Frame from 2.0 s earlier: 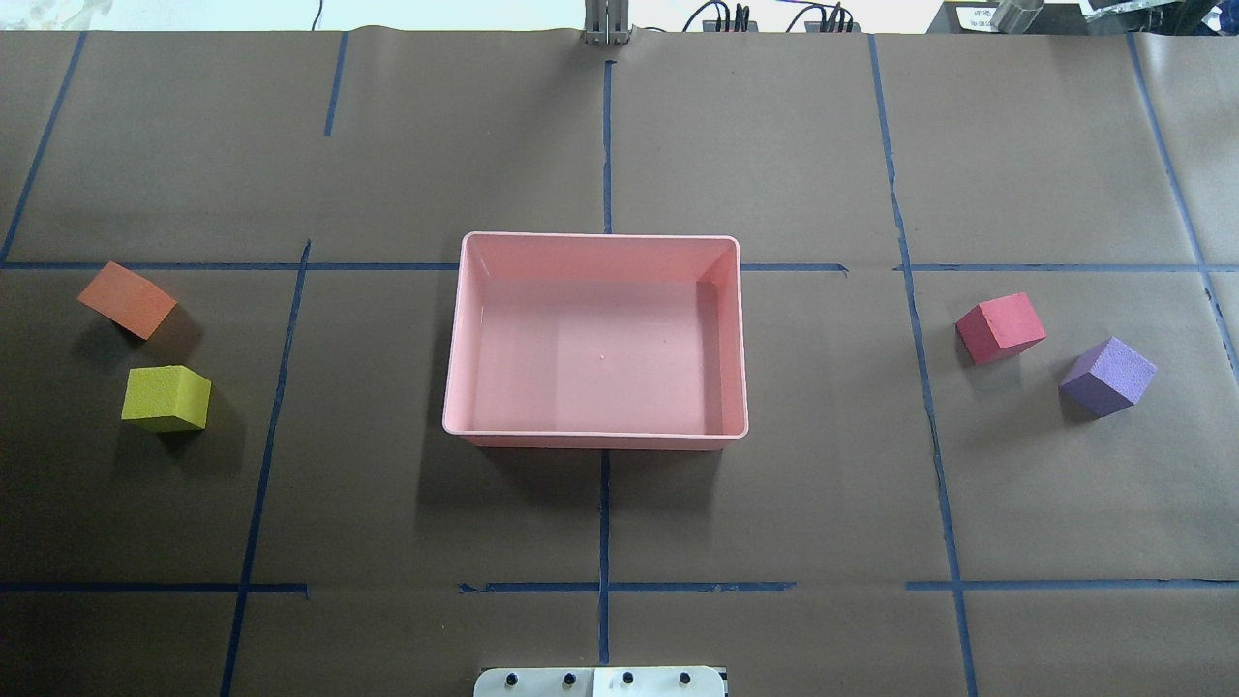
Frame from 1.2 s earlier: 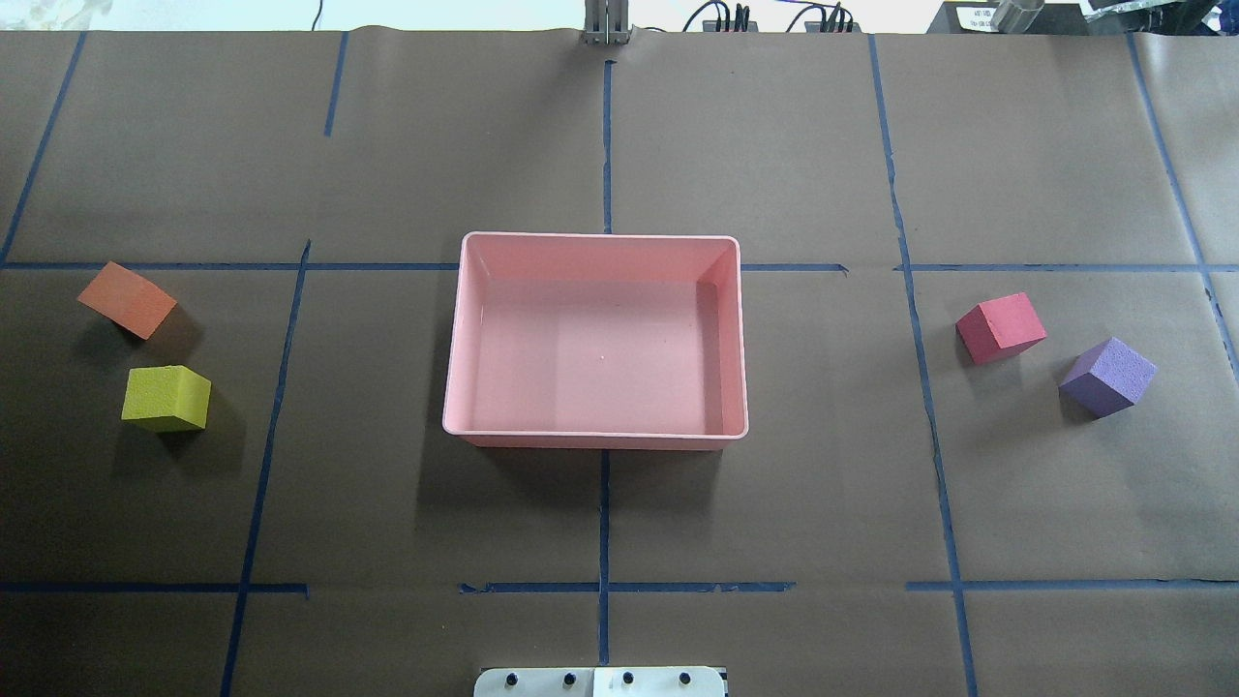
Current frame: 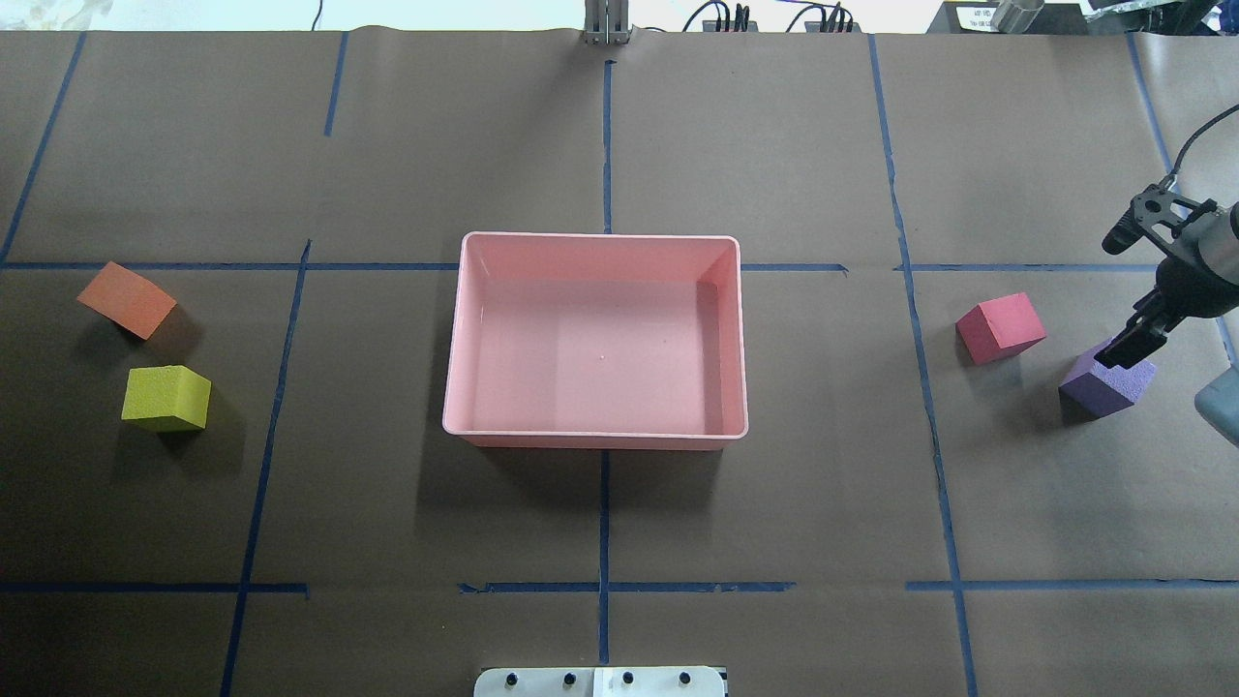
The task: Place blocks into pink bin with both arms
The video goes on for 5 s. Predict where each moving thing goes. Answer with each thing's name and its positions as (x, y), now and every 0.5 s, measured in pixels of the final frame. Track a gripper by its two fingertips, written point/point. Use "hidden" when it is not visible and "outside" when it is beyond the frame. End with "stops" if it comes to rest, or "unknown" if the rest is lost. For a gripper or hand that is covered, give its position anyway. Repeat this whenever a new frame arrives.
purple block: (1109, 376) (1109, 376) (1106, 376) (1097, 331) (1088, 286) (931, 308) (768, 333) (626, 371) (607, 366) stops
robot's left gripper: outside outside outside outside outside outside outside outside outside (8, 257)/(62, 289) (80, 287)/(134, 313)
robot's right gripper: (1100, 369)/(1136, 322) (1092, 394)/(1125, 347) (1088, 407)/(1118, 364) (1083, 383)/(1106, 354) (1054, 294)/(1089, 272) (898, 255)/(944, 245) (723, 310)/(774, 310) (619, 353)/(694, 363) (657, 315)/(739, 318) (809, 251)/(887, 238) (932, 237)/(1004, 213)

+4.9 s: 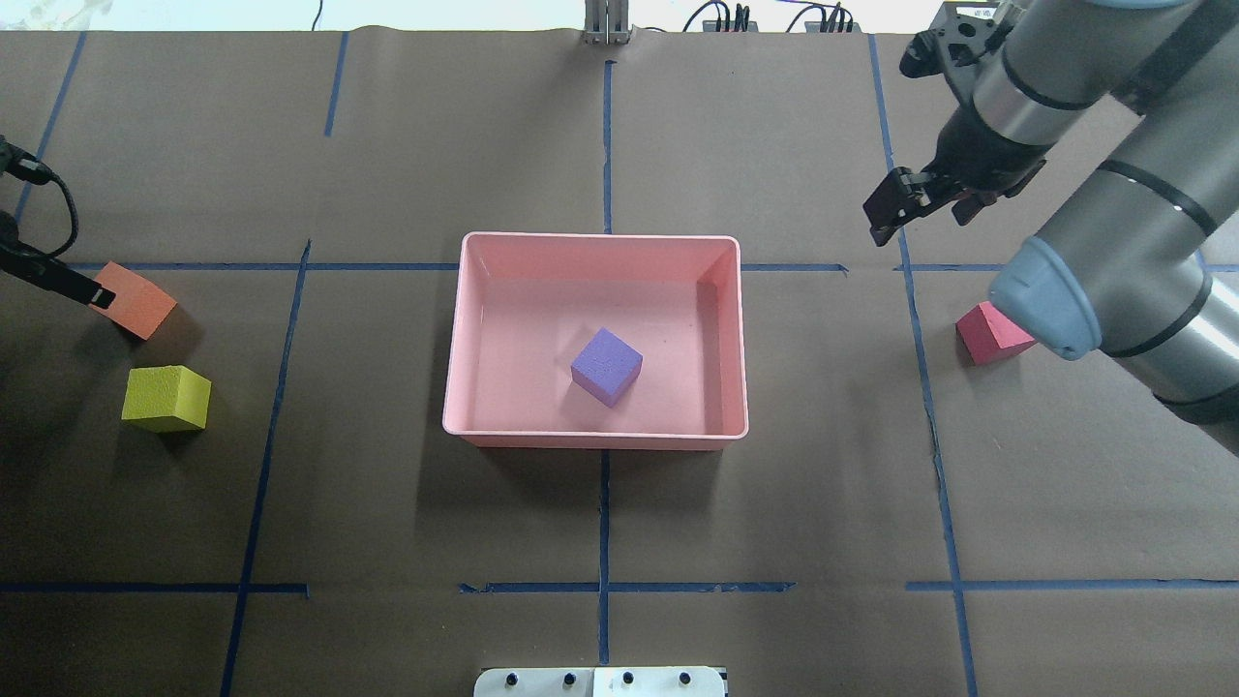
orange block: (128, 300) (130, 300) (157, 282) (187, 257) (254, 233) (384, 269) (484, 367) (523, 405) stops
red block: (1001, 327) (1001, 327) (1001, 327) (1001, 327) (1001, 327) (1001, 327) (1001, 327) (1001, 327) (1001, 327) (997, 326) (951, 310)
robot's left gripper: (70, 280)/(123, 307) (100, 300)/(153, 325) (129, 297)/(167, 314) (171, 255)/(207, 268) (257, 219)/(300, 222) (419, 284)/(470, 283) (468, 328)/(549, 324) (468, 331)/(549, 327) (468, 331)/(549, 327) (469, 330)/(550, 326) (446, 324)/(528, 322)
robot's right gripper: (912, 237)/(985, 215) (949, 240)/(1021, 215) (960, 244)/(1030, 218) (1041, 260)/(1102, 224) (1114, 304)/(1166, 263) (1120, 314)/(1170, 272) (1051, 311)/(1111, 280) (993, 319)/(1057, 292) (983, 334)/(1042, 307) (975, 355)/(1027, 329) (966, 330)/(1005, 311)

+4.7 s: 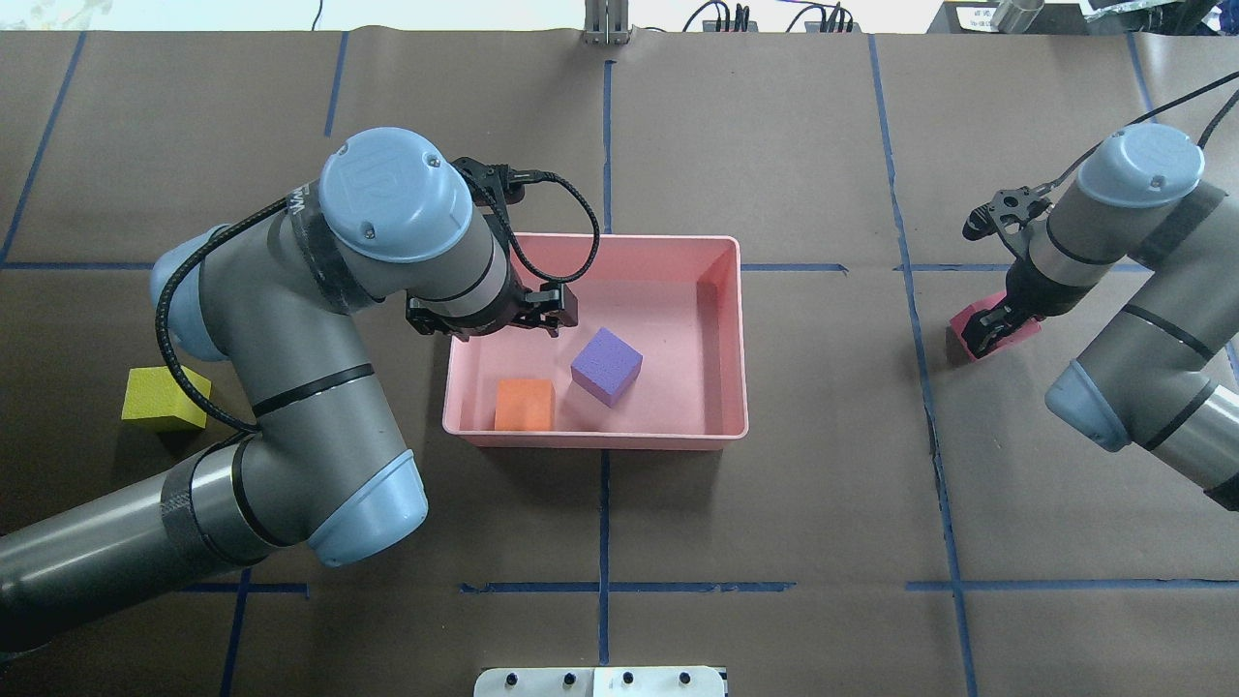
red block: (995, 325) (919, 300) (844, 274) (785, 286) (736, 319) (687, 352) (668, 364) stops
yellow block: (167, 397) (167, 397) (167, 397) (167, 397) (167, 397) (167, 397) (167, 397) (167, 397) (175, 398) (205, 391) (295, 357)
robot's left gripper: (468, 329)/(549, 324) (405, 313)/(486, 318) (266, 275)/(340, 300) (173, 268)/(238, 307) (124, 294)/(194, 326) (89, 340)/(167, 346) (118, 372)/(193, 372) (136, 399)/(204, 399) (154, 404)/(200, 405) (190, 397)/(235, 397) (321, 338)/(371, 332)
robot's right gripper: (974, 349)/(1015, 329) (948, 310)/(989, 293) (847, 278)/(896, 270) (688, 313)/(744, 314) (655, 326)/(738, 327) (703, 304)/(785, 296) (725, 298)/(807, 287) (733, 300)/(815, 289) (741, 293)/(821, 280) (793, 260)/(871, 239) (928, 222)/(998, 192)

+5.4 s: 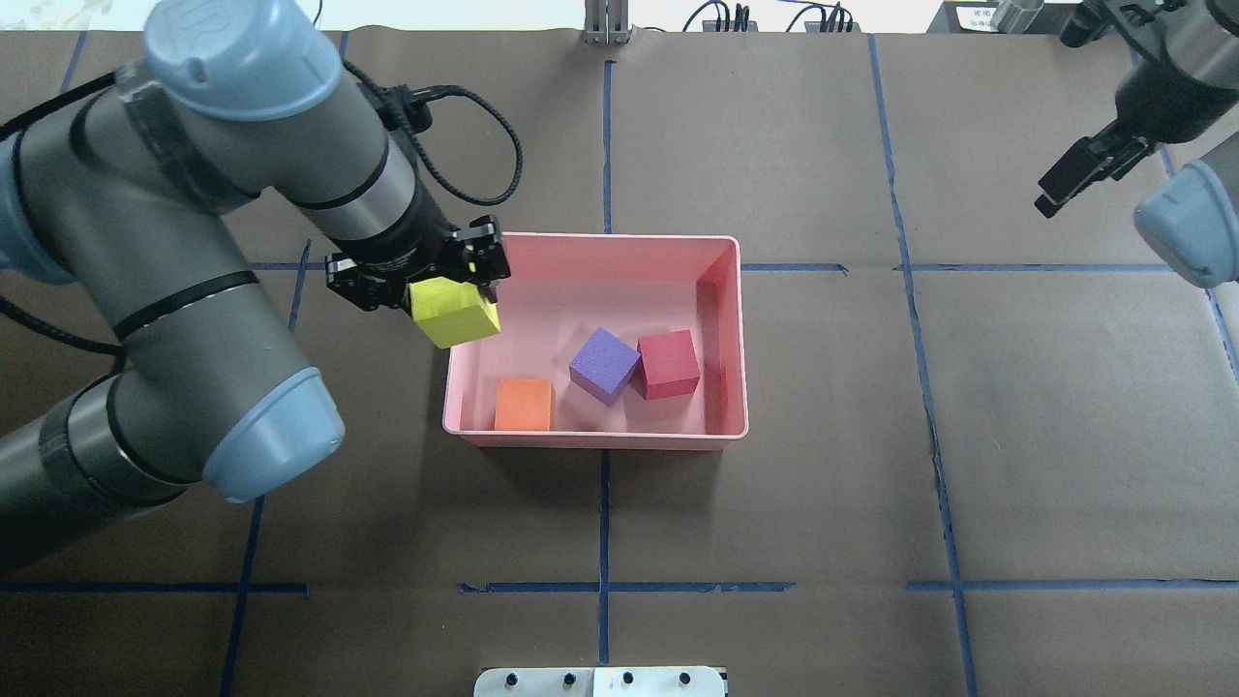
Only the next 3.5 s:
yellow block: (453, 308) (498, 301) (509, 318) stops
robot's left gripper: (425, 309)/(485, 295) (372, 295)/(463, 285) (177, 240)/(264, 261) outside/(14, 237) outside outside outside outside
robot's right gripper: (1043, 212)/(1107, 177) (1127, 222)/(1188, 184) outside outside outside stops

